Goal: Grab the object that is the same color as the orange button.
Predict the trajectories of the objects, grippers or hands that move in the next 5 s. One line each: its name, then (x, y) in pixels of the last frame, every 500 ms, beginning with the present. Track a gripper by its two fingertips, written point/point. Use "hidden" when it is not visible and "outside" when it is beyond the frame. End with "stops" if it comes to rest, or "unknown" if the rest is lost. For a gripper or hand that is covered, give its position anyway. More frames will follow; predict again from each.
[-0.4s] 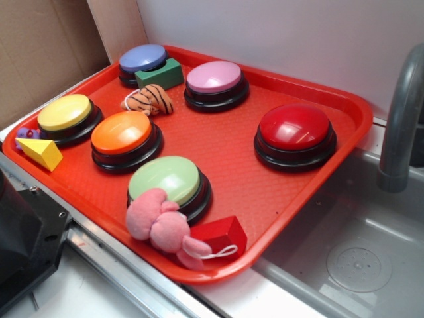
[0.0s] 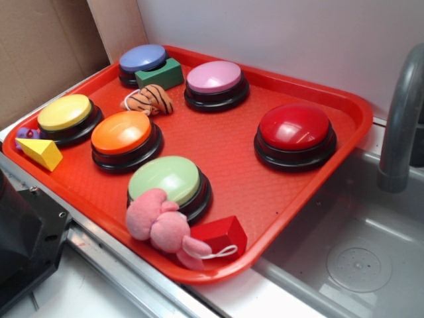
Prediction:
orange striped tiger plush: (148, 101) (148, 101) (148, 101) (148, 101) (148, 101) (145, 95) (136, 75) (147, 50) (157, 36) (219, 146) (233, 191)
robot's right gripper: outside (31, 6)/(69, 13) (79, 46)/(123, 52) (106, 82)/(148, 87) (118, 104)/(156, 107) (127, 109)/(157, 113) (129, 101)/(152, 104) (131, 57)/(156, 62) (137, 54)/(163, 61) (125, 51)/(166, 62) (125, 51)/(166, 62)

